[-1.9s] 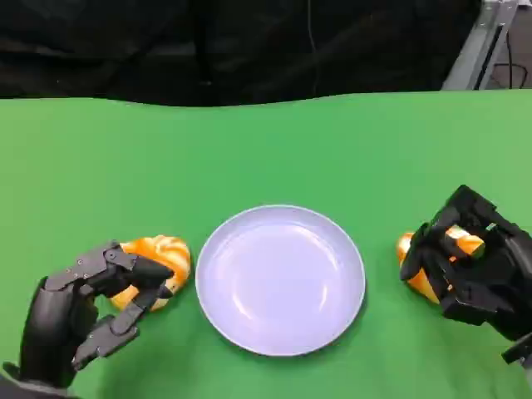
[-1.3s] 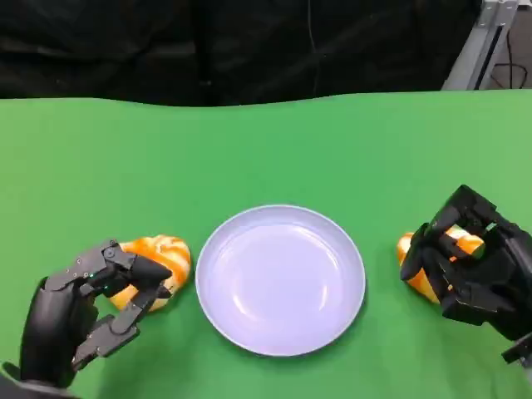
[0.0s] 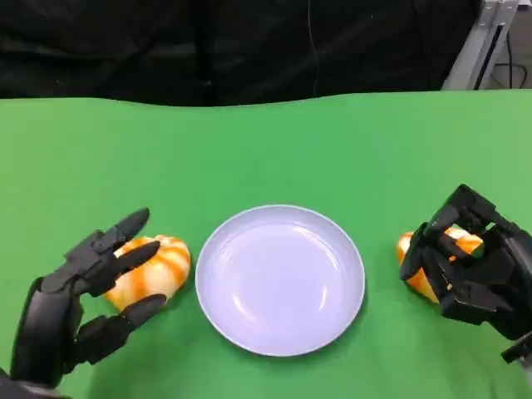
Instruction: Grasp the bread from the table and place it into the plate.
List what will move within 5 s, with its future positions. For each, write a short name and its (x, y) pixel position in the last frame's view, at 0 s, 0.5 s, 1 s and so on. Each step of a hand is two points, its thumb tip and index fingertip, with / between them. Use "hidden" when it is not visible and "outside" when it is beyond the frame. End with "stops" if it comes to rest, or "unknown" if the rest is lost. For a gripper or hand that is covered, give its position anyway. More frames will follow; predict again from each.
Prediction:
left robot hand: (165, 298)/(148, 211) (168, 307)/(155, 216) (171, 316)/(163, 220) (172, 321)/(168, 224) (168, 315)/(164, 229) (163, 314)/(164, 232) (158, 312)/(163, 236) (153, 310)/(162, 240) (150, 307)/(163, 242) (147, 304)/(163, 244) (150, 298)/(164, 244)

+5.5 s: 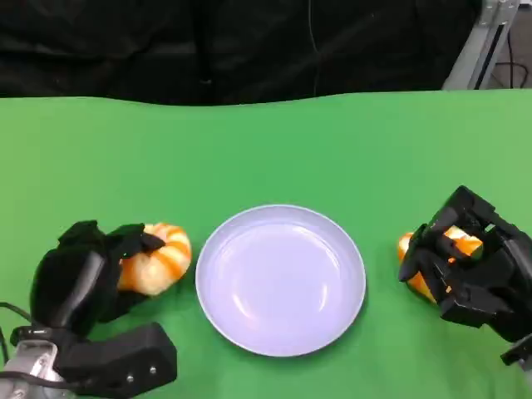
orange striped ring bread: (150, 259) (169, 240) (196, 228) (241, 235) (269, 252) (280, 267) (285, 276) (284, 291) (283, 306) stops
left robot hand: (152, 293)/(165, 243) (167, 277)/(182, 228) (192, 268)/(210, 218) (235, 274)/(258, 224) (262, 291)/(286, 241) (273, 304)/(297, 253) (274, 316)/(299, 249) (270, 307)/(287, 226) (266, 298)/(274, 204) (245, 280)/(243, 175) (222, 281)/(213, 164)

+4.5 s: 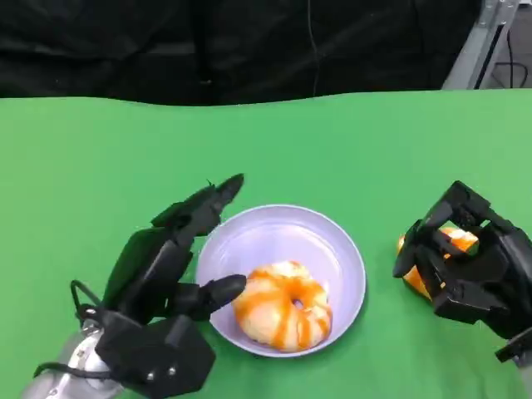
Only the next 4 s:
left robot hand: (245, 280)/(243, 175) (222, 281)/(213, 164) (199, 291)/(188, 178) (176, 301)/(163, 193) (176, 299)/(155, 204) (175, 293)/(159, 214) (160, 283)/(173, 250) (153, 288)/(175, 283) (152, 288)/(172, 286)

